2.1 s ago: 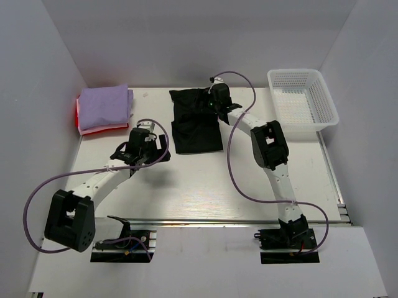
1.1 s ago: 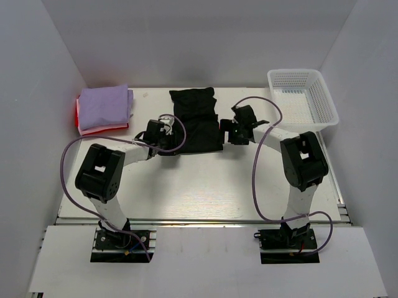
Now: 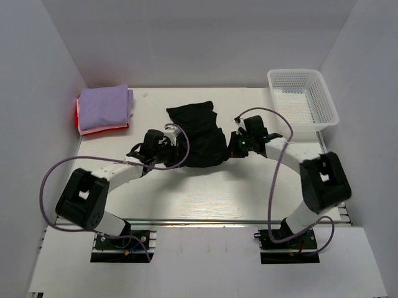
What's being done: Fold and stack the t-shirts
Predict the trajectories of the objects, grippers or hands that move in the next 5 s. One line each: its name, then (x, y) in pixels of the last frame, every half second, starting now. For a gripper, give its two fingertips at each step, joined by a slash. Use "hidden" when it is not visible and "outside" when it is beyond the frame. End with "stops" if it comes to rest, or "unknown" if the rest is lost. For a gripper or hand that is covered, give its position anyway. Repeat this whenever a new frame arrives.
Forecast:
black t-shirt: (198, 136) (204, 148) (207, 153) (209, 153) (210, 151) (208, 142) (204, 132) (201, 128) (203, 131) (207, 157) (209, 180)
robot's left gripper: (189, 163)/(189, 163) (190, 173)/(190, 173) (197, 162)/(197, 162) (200, 167)/(200, 167) (193, 154)/(193, 154) (185, 139)/(185, 139) (180, 128)/(180, 128) (168, 114)/(179, 110) (195, 132)/(206, 131) (198, 163)/(208, 166) (179, 159)/(195, 164)
robot's right gripper: (224, 156)/(224, 156) (234, 164)/(234, 164) (231, 155)/(231, 155) (236, 156)/(236, 156) (235, 147)/(235, 147) (228, 129)/(228, 129) (216, 108)/(218, 109) (213, 110)/(224, 113) (211, 124)/(222, 127) (214, 162)/(224, 164) (226, 174)/(239, 172)

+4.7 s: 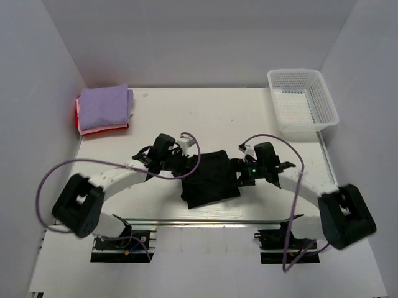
black t-shirt: (210, 179) (209, 181) (209, 179) (210, 176) (205, 170) (200, 163) (198, 160) (200, 159) (199, 155) (187, 142) (176, 130)
robot's left gripper: (191, 174)/(204, 180) (176, 166)/(188, 168) (183, 170)/(185, 171) (188, 161)/(188, 161) (178, 159)/(178, 159) (166, 153)/(168, 153) (158, 148)/(175, 144) (176, 170)/(190, 166) (183, 163)/(190, 161) (188, 150)/(188, 150) (171, 126)/(171, 126)
robot's right gripper: (221, 184)/(233, 184) (224, 169)/(239, 168) (224, 163)/(228, 163) (230, 155)/(230, 155) (226, 152)/(226, 152) (213, 136)/(218, 136) (212, 128)/(226, 127) (220, 146)/(235, 146) (222, 149)/(237, 149) (232, 158)/(248, 158) (237, 162)/(253, 162)

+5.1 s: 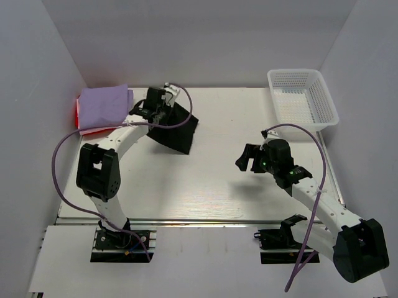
black t-shirt: (173, 127) (137, 99) (118, 92) (111, 97) (105, 100) stops
robot's left gripper: (163, 118)/(163, 118) (132, 90)/(132, 90) (109, 82)/(109, 82) (89, 90)/(89, 90) (73, 94)/(94, 97) (76, 87)/(92, 87) (102, 89)/(104, 89) (99, 96)/(101, 97) (87, 87)/(89, 87) (81, 89)/(92, 89) (81, 95)/(99, 94)
robot's right gripper: (237, 162)/(253, 162) (238, 161)/(254, 162) (236, 159)/(253, 160) (234, 155)/(251, 157) (232, 155)/(249, 157) (232, 155)/(248, 157) (231, 157)/(247, 159) (229, 153)/(245, 155) stops

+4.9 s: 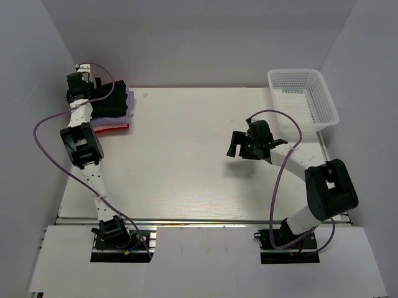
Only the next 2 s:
robot's left gripper: (81, 95)/(99, 94) (73, 83)/(93, 79) (81, 85)/(100, 80) (137, 118)/(155, 116) (170, 159)/(189, 163)
robot's right gripper: (228, 153)/(244, 155) (228, 148)/(245, 150) (232, 150)/(248, 151) (235, 157)/(251, 158) (238, 161)/(254, 163)

